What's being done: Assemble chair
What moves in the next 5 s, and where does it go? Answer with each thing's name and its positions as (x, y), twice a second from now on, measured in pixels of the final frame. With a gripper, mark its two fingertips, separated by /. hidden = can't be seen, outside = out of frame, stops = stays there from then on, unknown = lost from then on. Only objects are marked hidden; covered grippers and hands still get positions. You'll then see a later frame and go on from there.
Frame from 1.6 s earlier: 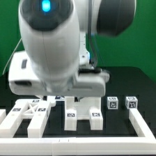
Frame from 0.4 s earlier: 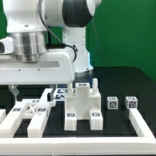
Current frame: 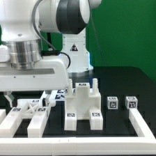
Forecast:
white chair back: (28, 117) (28, 117) (28, 117) (28, 117) (27, 117) (27, 116) (29, 101) (31, 83) (33, 65) (45, 58) (62, 56)
gripper: (16, 106)/(42, 106) (22, 114)/(47, 114) (26, 119)/(50, 118) (29, 120)/(48, 120) (33, 120)/(44, 120) (33, 120)/(44, 120) (32, 93)/(43, 92) (36, 85)/(48, 84) (41, 67)/(53, 66) (58, 55)/(70, 54) (69, 54)/(80, 54)

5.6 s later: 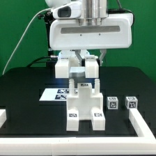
white chair back: (77, 66) (86, 69) (84, 75) (83, 80) (78, 84) (75, 85) (73, 91) stops
white chair seat with pegs: (85, 106) (85, 106) (85, 106) (83, 105) (78, 107) (75, 108) (73, 108) stops
gripper: (85, 66)/(96, 65) (93, 70)/(103, 70) (91, 74)/(102, 74) (91, 81)/(101, 81) (86, 85)/(96, 85) (82, 86)/(93, 86) (76, 87)/(99, 86) (76, 87)/(100, 86) (87, 72)/(111, 72) (114, 66)/(136, 65) (116, 69)/(138, 68)

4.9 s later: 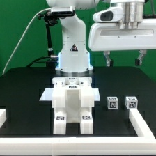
white cube nut with markers: (132, 103) (132, 103) (132, 103) (133, 103) (136, 103) (131, 92) (121, 72) (114, 66) (97, 68) (87, 73) (85, 75)
gripper: (114, 66)/(136, 65) (121, 84)/(142, 83) (123, 95)/(144, 95) (127, 103)/(148, 103) (133, 103)/(142, 103) (132, 102)/(141, 102) (112, 67)/(122, 66) (110, 64)/(120, 64) (90, 67)/(100, 66) (80, 74)/(91, 73) (78, 76)/(88, 75)

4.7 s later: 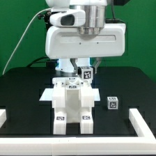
white cube nut with markers: (86, 73) (84, 75) (86, 76) (86, 76) (86, 77) (86, 78) (84, 79) (84, 79) (84, 79) (84, 79) (86, 80)
gripper: (79, 74)/(90, 73) (78, 76)/(88, 76) (80, 77)/(90, 76) (80, 77)/(90, 76) (80, 77)/(90, 77) (79, 79)/(89, 78) (75, 79)/(92, 78) (72, 79)/(95, 78) (73, 78)/(97, 76) (73, 78)/(96, 76) (79, 77)/(90, 76)

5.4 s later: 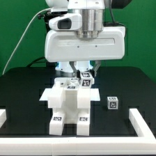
white chair seat with pegs: (70, 109) (70, 109) (69, 109) (67, 109) (67, 109) (67, 109) (67, 109) (66, 109) (65, 110) (64, 110) (64, 110)
white cube nut with markers: (86, 80) (86, 80) (84, 80) (80, 80) (80, 80) (80, 80) (80, 80) (80, 81) (78, 81) (77, 82) (77, 82)
gripper: (79, 77)/(90, 76) (79, 77)/(90, 76) (78, 77)/(89, 77) (77, 78)/(87, 78) (74, 78)/(93, 78) (71, 78)/(96, 77) (70, 79)/(91, 75) (65, 81)/(82, 76) (70, 79)/(78, 77) (69, 78)/(80, 77) (72, 78)/(83, 78)

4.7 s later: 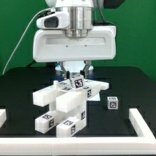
gripper: (70, 78)/(81, 78) (73, 78)/(83, 79) (69, 78)/(87, 79) (68, 80)/(91, 82) (74, 81)/(84, 82) (77, 81)/(84, 82) (80, 81)/(81, 83) (75, 80)/(86, 84) (65, 82)/(89, 82) (69, 82)/(84, 82) (73, 82)/(82, 83)

